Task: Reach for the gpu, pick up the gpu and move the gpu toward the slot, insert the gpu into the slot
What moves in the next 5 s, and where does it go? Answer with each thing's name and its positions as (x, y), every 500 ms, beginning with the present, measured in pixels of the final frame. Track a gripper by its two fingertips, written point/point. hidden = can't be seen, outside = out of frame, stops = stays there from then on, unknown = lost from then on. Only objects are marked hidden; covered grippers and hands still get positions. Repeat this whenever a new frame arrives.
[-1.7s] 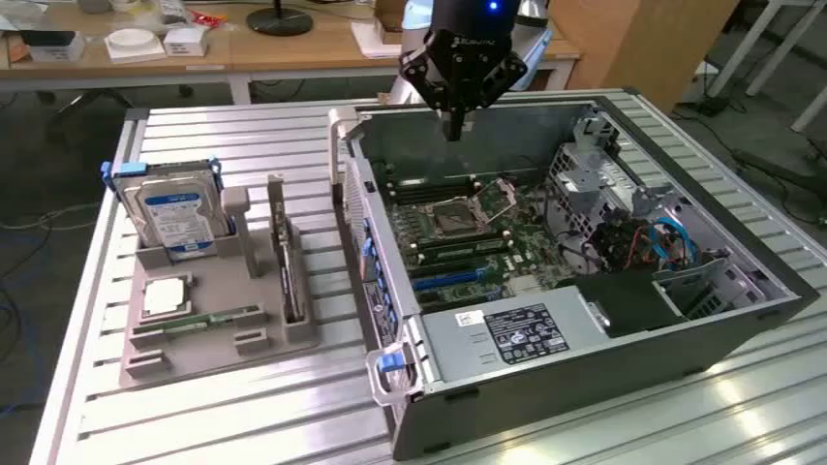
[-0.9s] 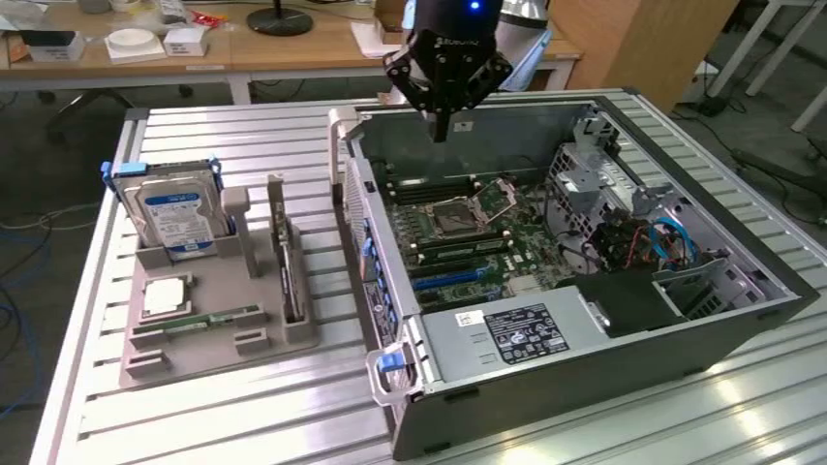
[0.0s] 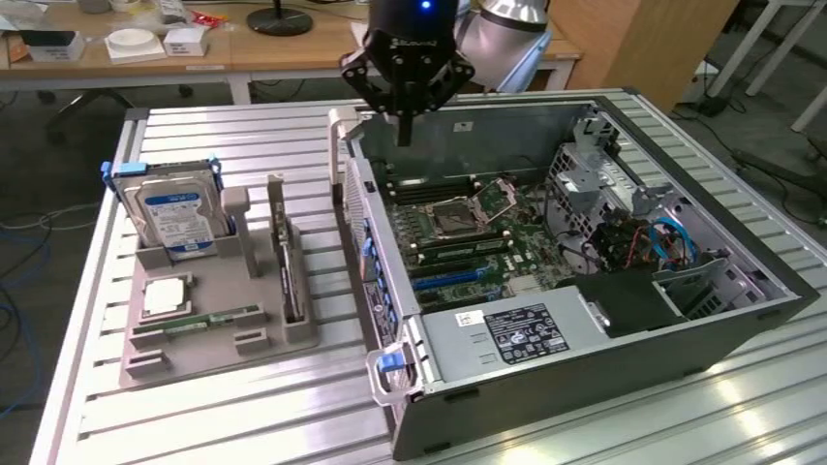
gripper: (402, 141)/(401, 141) (381, 143)/(381, 143) (360, 145)/(360, 145) (339, 147)/(339, 147) (317, 150)/(316, 150) (294, 152)/(294, 152) (271, 154)/(271, 154) (264, 155)/(264, 155) stops

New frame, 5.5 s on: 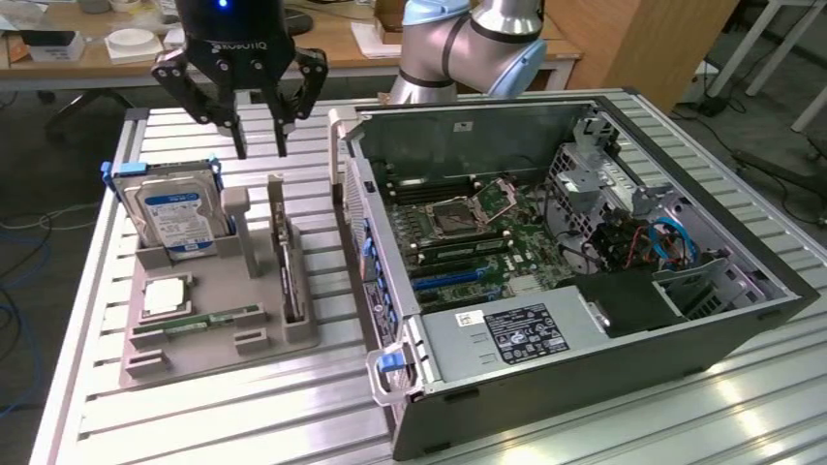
gripper: (277, 154)/(250, 156) (283, 153)/(238, 157) (282, 158)/(237, 163) (282, 163)/(238, 170) (283, 170)/(240, 177) (284, 177)/(241, 184) (285, 183)/(242, 190) (287, 190)/(244, 196) (288, 196)/(246, 203) (289, 203)/(248, 209) (290, 210)/(250, 216)

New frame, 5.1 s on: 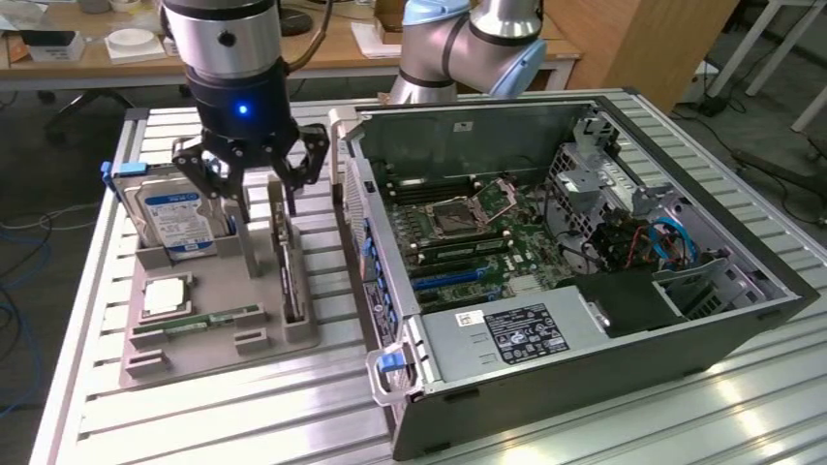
gripper: (291, 211)/(250, 218) (292, 218)/(252, 224) (293, 224)/(253, 230) (294, 230)/(255, 236) (294, 235)/(256, 242) (295, 240)/(257, 247) (296, 245)/(259, 252) (297, 250)/(260, 257) (302, 253)/(266, 260) (303, 258)/(267, 264) (303, 261)/(268, 268)

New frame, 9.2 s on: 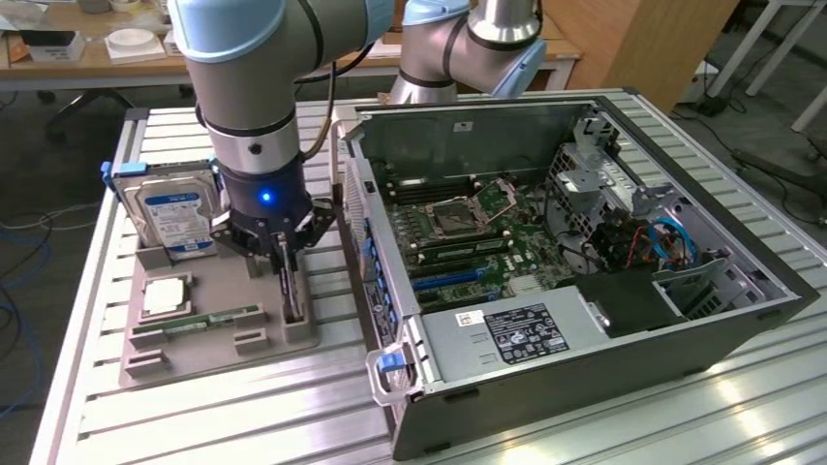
graphics card: (286, 258) (285, 255) (284, 251) (283, 247) (282, 243) (281, 238) (280, 234) (279, 230) (278, 226) stops
gripper: (293, 265)/(280, 267) (293, 264)/(279, 266) (292, 259)/(278, 262) (291, 254)/(277, 256) (290, 249)/(276, 251) (289, 245)/(275, 247) (289, 242)/(275, 244) (288, 238)/(274, 240) (288, 235)/(273, 237) (287, 232)/(273, 234) (287, 228)/(272, 231)

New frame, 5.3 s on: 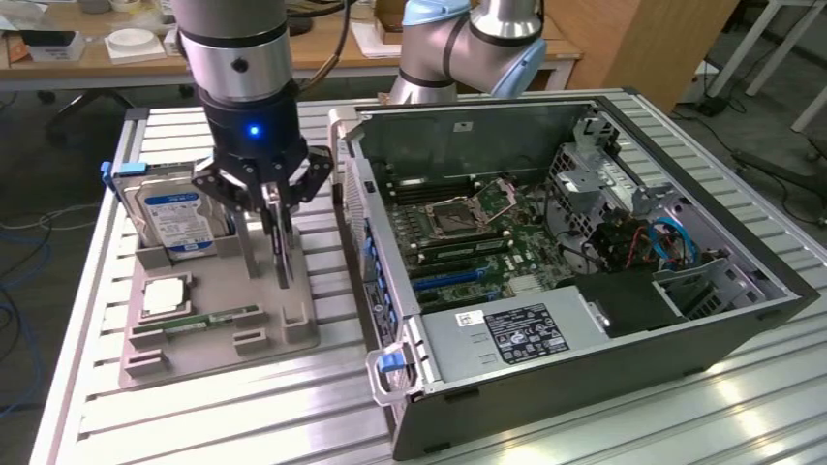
graphics card: (277, 218) (276, 214) (275, 208) (274, 203) (273, 196) (273, 190) (271, 183) (270, 176) (269, 169) (267, 160) (266, 155)
gripper: (286, 227)/(272, 229) (286, 223)/(271, 225) (285, 218)/(270, 220) (284, 213)/(269, 215) (283, 207)/(268, 209) (282, 201)/(266, 204) (281, 196)/(265, 198) (280, 190)/(264, 192) (279, 183)/(263, 185) (278, 175)/(261, 177) (276, 166)/(259, 168)

